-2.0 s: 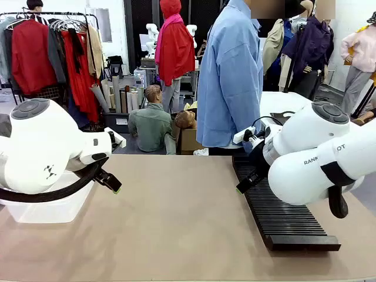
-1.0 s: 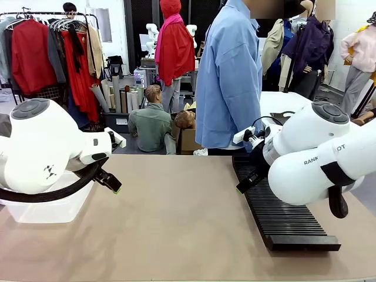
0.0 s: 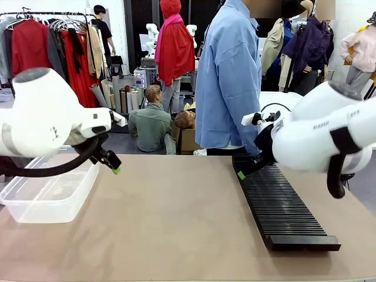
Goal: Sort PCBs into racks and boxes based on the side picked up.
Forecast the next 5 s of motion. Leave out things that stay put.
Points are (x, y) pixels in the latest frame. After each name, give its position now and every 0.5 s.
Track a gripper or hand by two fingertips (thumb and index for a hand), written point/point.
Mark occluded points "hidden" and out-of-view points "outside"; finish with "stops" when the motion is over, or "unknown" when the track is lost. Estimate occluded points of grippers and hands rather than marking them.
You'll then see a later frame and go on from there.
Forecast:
black tray with handles: hidden (305, 126) (305, 126) (286, 116) (269, 111) (233, 116) (188, 122) (182, 129) (178, 136) (182, 138) (186, 140)
green circuit board: hidden hidden hidden hidden (263, 115) (217, 119) (169, 124) (165, 131) (164, 138) (172, 133) (177, 129)
green circuit board: hidden hidden hidden hidden (270, 109) (240, 116) (201, 123) (195, 130) (192, 136) (195, 138) (199, 140)
hand on the left: outside outside outside outside (245, 115)/(242, 120) (191, 114)/(190, 119) (143, 116)/(141, 122) (152, 124)/(144, 128) (167, 132)/(151, 134) (169, 126)/(164, 130) (175, 123)/(166, 125)
hand on the right: outside outside outside outside (276, 99)/(274, 102) (258, 108)/(258, 112) (226, 116)/(229, 122) (221, 122)/(223, 128) (218, 129)/(220, 134) (222, 131)/(223, 137) (224, 132)/(226, 137)
robot's left gripper: (118, 172)/(98, 162) (101, 142)/(86, 143) (67, 129)/(58, 138) (37, 121)/(31, 134) stops
robot's right gripper: (259, 166)/(241, 175) (273, 155)/(257, 156) (293, 142)/(284, 132) (313, 138)/(312, 125) (318, 138)/(319, 125) stops

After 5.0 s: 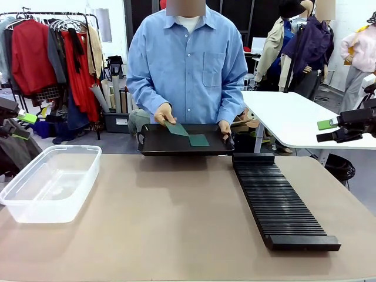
black tray with handles: (186, 140) (186, 141) (183, 143) (179, 145) (179, 144) (183, 143) stops
green circuit board: (177, 129) (178, 142) (176, 135) (174, 136) (173, 135) (175, 136) (175, 137) (173, 139) (171, 142) stops
hand on the left: (175, 123)/(166, 125) (177, 129)/(180, 126) (175, 123)/(178, 121) (173, 123)/(176, 121) (172, 122)/(175, 120) (174, 124)/(177, 122) (174, 125)/(177, 123) (172, 127)/(176, 125) (171, 130)/(175, 127) stops
robot's left gripper: (35, 122)/(30, 135) (35, 122)/(30, 135) (37, 122)/(31, 136) (76, 129)/(75, 145) (102, 125)/(105, 140) (125, 126)/(129, 143) (146, 126)/(147, 144) (163, 131)/(163, 151) (168, 130)/(167, 149) (170, 134)/(169, 149) (172, 139)/(172, 145)

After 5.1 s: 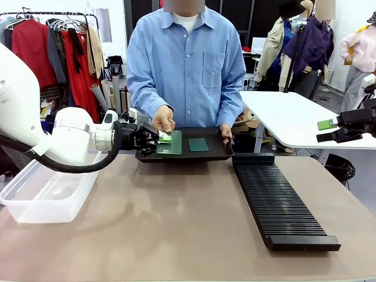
green circuit board: (169, 142) (169, 142) (169, 142) (169, 142) (169, 142) (165, 141) (161, 139) (156, 138) (127, 140) (99, 141) (77, 146)
hand on the left: (169, 132)/(173, 129) (169, 131)/(173, 128) (169, 131)/(173, 128) outside outside outside outside (148, 128)/(145, 135) (146, 132)/(143, 138) (143, 135)/(142, 141) (143, 135)/(142, 141)
robot's left gripper: (172, 140)/(172, 144) (172, 143)/(172, 143) (172, 143)/(172, 143) (172, 143)/(172, 143) (172, 143)/(172, 143) (172, 143)/(172, 143) (172, 143)/(171, 143) (157, 139)/(157, 140) (130, 139)/(130, 139) (101, 142)/(100, 143) (74, 147)/(74, 148)

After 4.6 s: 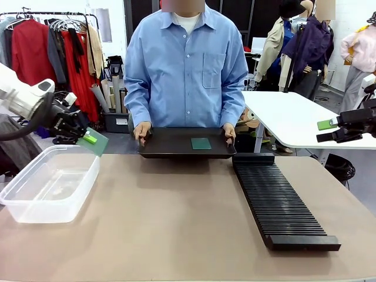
green circuit board: (93, 142) (73, 146) (58, 152) (62, 166) (66, 176) (69, 181) (69, 185) (67, 190) stops
hand on the right: (227, 135)/(229, 142) (227, 134)/(229, 141) (227, 134)/(229, 140) (228, 134)/(229, 140) (228, 134)/(229, 140) (228, 135)/(229, 140) (227, 135)/(229, 140) (220, 135)/(225, 140) (200, 135)/(216, 140) (193, 136)/(213, 138) (194, 137)/(214, 136)
robot's left gripper: (96, 143)/(95, 143) (70, 147)/(69, 147) (60, 152)/(59, 153) (65, 166)/(64, 167) (69, 178)/(69, 178) (71, 182)/(70, 182) (75, 177)/(66, 180) (74, 165)/(53, 170) (73, 162)/(47, 166) stops

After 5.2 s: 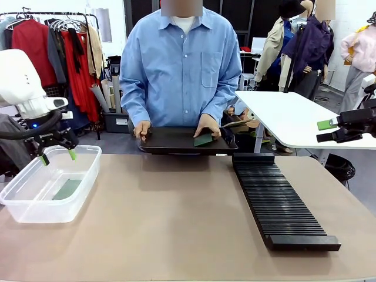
green circuit board: (203, 139) (203, 139) (204, 138) (204, 137) (193, 123) (187, 127) (188, 127) (187, 128) (187, 130) (186, 131) (182, 132)
hand on the right: (194, 137)/(214, 135) (198, 134)/(213, 133) (201, 131)/(211, 130) (204, 127)/(210, 127) (193, 113)/(200, 116) (186, 116)/(192, 118) (187, 115)/(193, 118) (186, 116)/(193, 119) (186, 118)/(193, 120) (185, 119)/(192, 121) (183, 120)/(190, 121)
robot's left gripper: (74, 160)/(48, 165) (77, 134)/(60, 147) (80, 109)/(73, 131) (81, 102)/(77, 125) (80, 102)/(77, 125) (80, 102)/(77, 125) (81, 102)/(77, 125) (96, 101)/(96, 125) (124, 110)/(125, 134) (148, 117)/(148, 138) (165, 124)/(164, 143)

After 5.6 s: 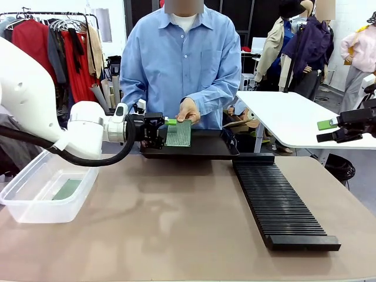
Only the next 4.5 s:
black tray with handles: (190, 145) (189, 145) (189, 145) (187, 144) (186, 144) (185, 144) (184, 144) (182, 144) (180, 145) (182, 142)
green circuit board: (179, 133) (179, 133) (178, 132) (178, 132) (177, 132) (177, 132) (177, 132) (177, 132) (175, 133) (161, 131)
hand on the right: (180, 120)/(187, 122) (180, 120)/(187, 122) (179, 120)/(187, 122) (179, 120)/(186, 122) (179, 120)/(186, 122) (179, 120)/(186, 122) (189, 121)/(190, 126) (218, 130)/(218, 138) (226, 139)/(222, 145) (228, 135)/(223, 142)
robot's left gripper: (177, 125)/(176, 142) (180, 127)/(178, 144) (182, 130)/(181, 140) (183, 133)/(183, 135) (182, 134)/(182, 134) (182, 134)/(182, 134) (182, 134)/(182, 135) (182, 134)/(182, 135) (181, 134)/(181, 135) (167, 132)/(167, 133)

